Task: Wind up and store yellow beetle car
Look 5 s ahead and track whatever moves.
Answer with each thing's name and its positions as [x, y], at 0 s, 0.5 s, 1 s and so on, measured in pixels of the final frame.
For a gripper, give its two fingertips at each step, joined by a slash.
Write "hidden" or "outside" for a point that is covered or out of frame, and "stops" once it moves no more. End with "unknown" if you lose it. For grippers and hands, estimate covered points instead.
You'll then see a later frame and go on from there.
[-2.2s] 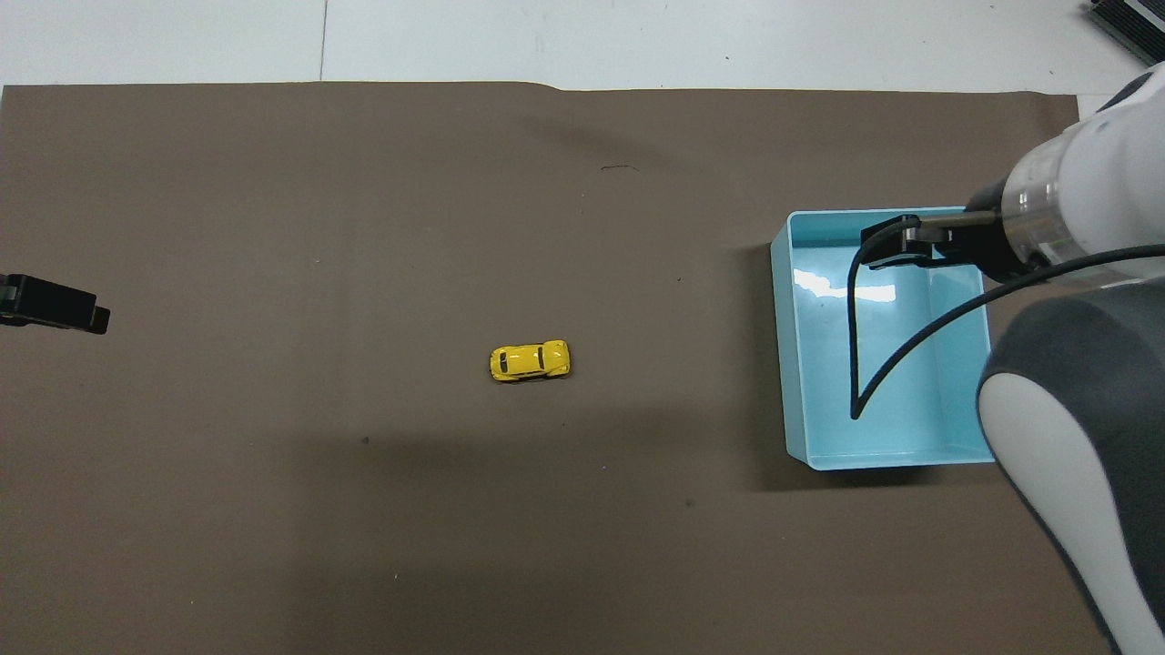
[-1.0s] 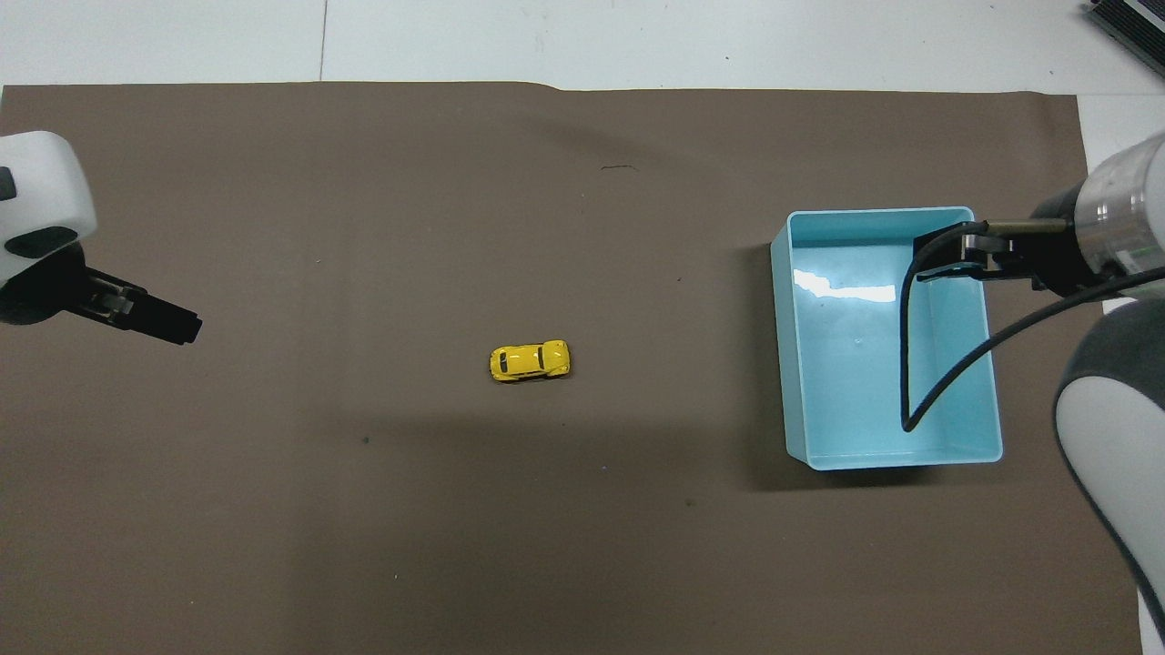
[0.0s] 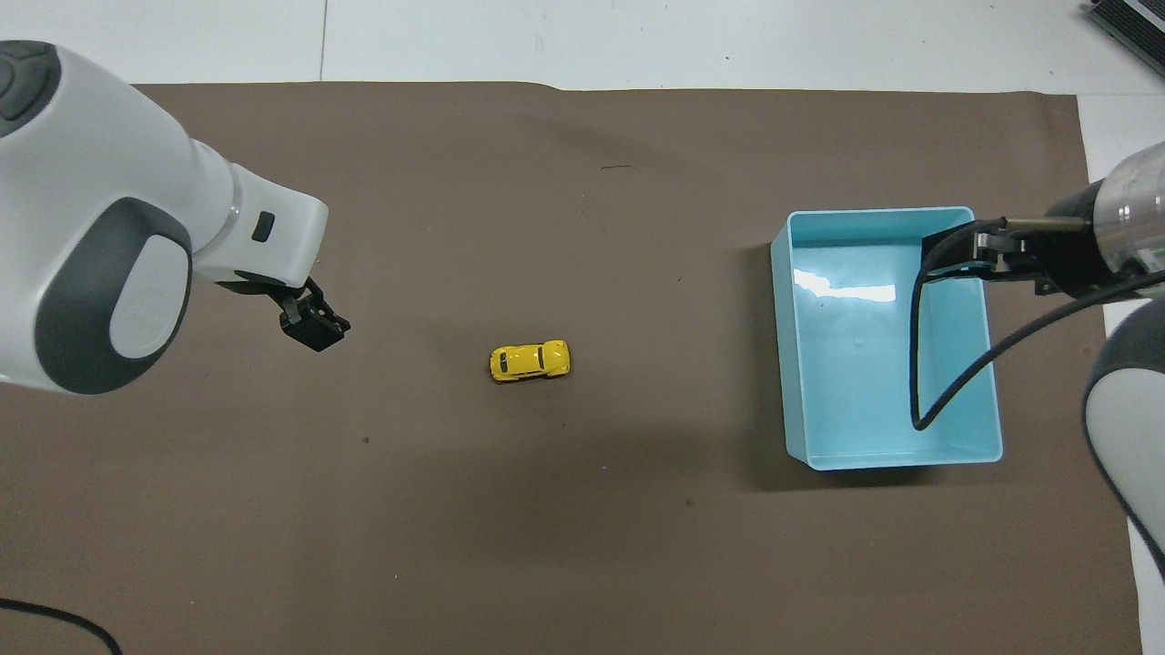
yellow toy beetle car: [530, 360] [530, 360] hidden hidden hidden hidden hidden hidden hidden [439, 362] [431, 362]
robot's left gripper: [337, 325]/[301, 256] [432, 330]/[415, 263] [496, 366]/[484, 300] [531, 391]/[521, 329] [535, 377]/[529, 347] [527, 375]/[522, 350] [501, 374]/[497, 349] [484, 373]/[481, 348] [458, 370]/[455, 345] [441, 369]/[439, 344] [417, 368]/[417, 343]

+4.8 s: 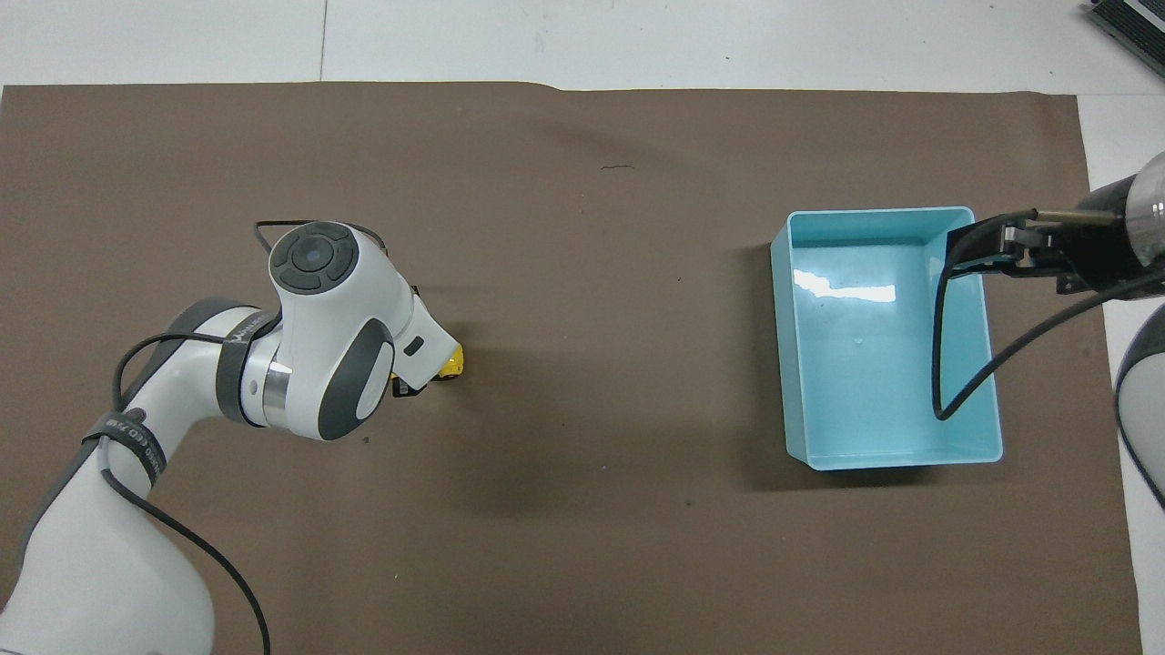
yellow toy beetle car: [424, 362] [445, 362] [565, 362] [731, 360] [739, 360] stops
robot's left gripper: [423, 368]/[422, 343] [411, 381]/[411, 337] [365, 358]/[353, 288] [234, 310]/[186, 244] [131, 261]/[42, 228] [115, 253]/[16, 251] [97, 280]/outside [98, 291]/outside stops
robot's right gripper: [1060, 280]/[953, 266] [1060, 280]/[953, 266] [1060, 280]/[953, 266] [1060, 280]/[954, 266] [1072, 280]/[965, 265] [1056, 278]/[950, 272] [1030, 293]/[952, 354] [963, 302]/[930, 394] [857, 306]/[852, 394] [790, 309]/[795, 387] [767, 322]/[773, 392]

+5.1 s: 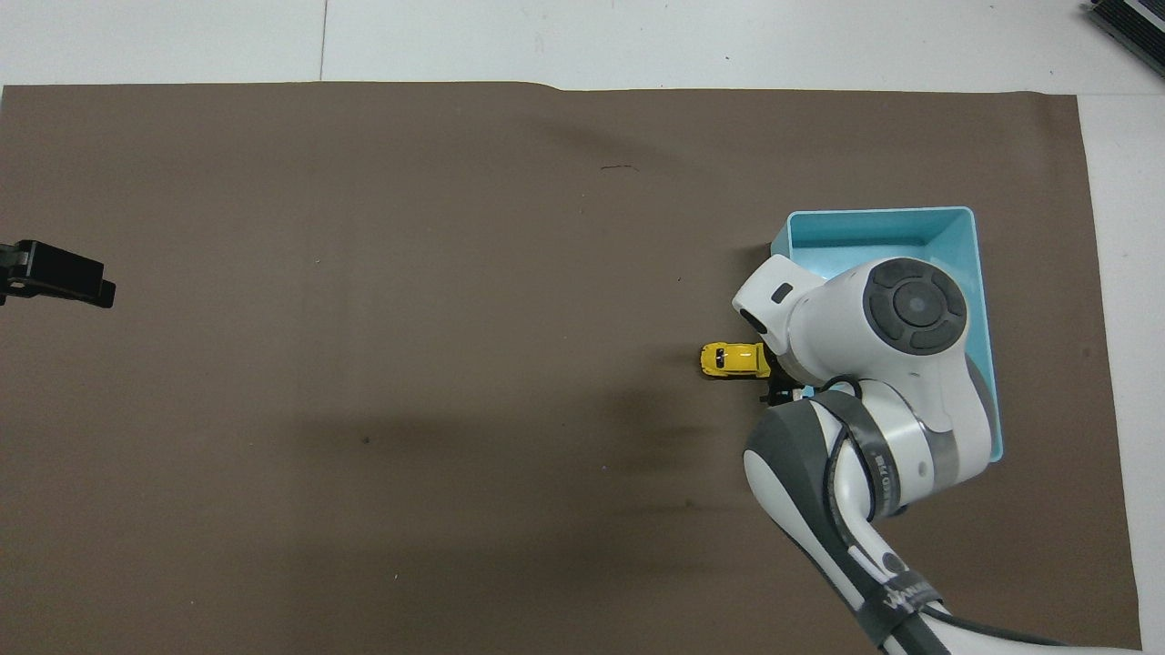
yellow toy beetle car: [741, 360] [741, 360] [739, 356] [729, 346] [725, 341] [726, 334] [742, 324] [819, 313] [888, 327] [888, 352] [875, 364]
robot's right gripper: [764, 323]/[771, 393] [742, 321]/[748, 384] [738, 337]/[741, 367] [726, 326]/[731, 357] [725, 322]/[729, 353] [721, 317]/[724, 349] [739, 305]/[741, 339] [820, 292]/[823, 328] [891, 307]/[896, 342] [888, 334]/[892, 366] [873, 346]/[877, 377]

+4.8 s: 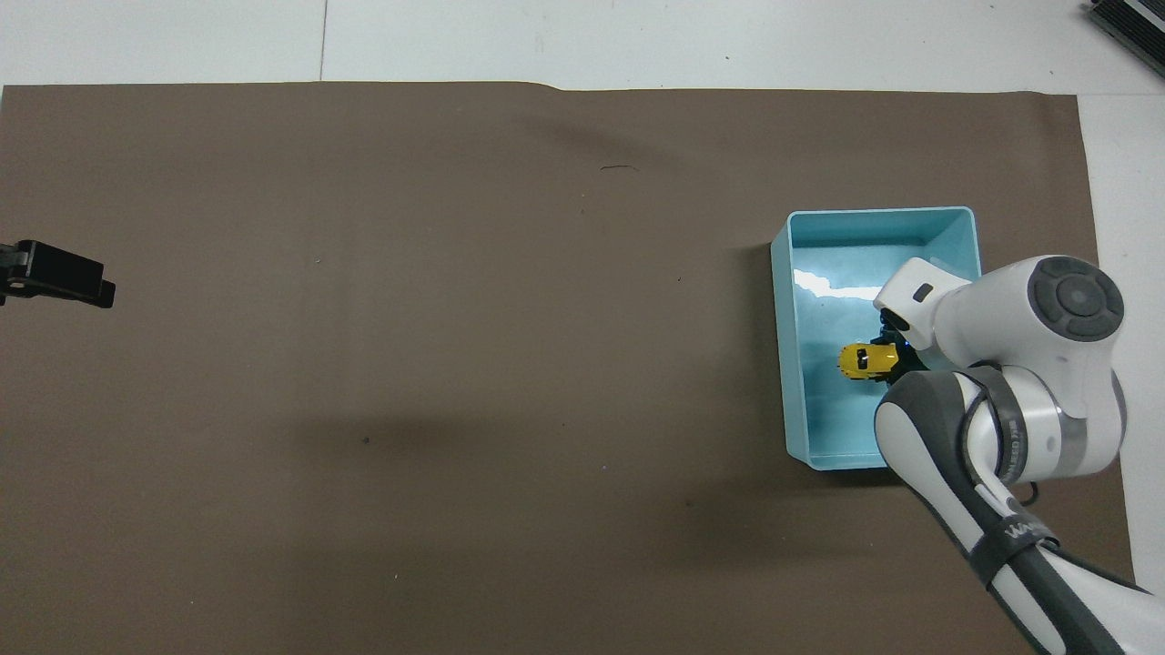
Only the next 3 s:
robot's right gripper: [880, 343]/[884, 374] [866, 349]/[870, 379] [865, 327]/[873, 383] [878, 279]/[884, 349] [901, 253]/[880, 327] [975, 255]/[914, 315] [1023, 291]/[928, 296]

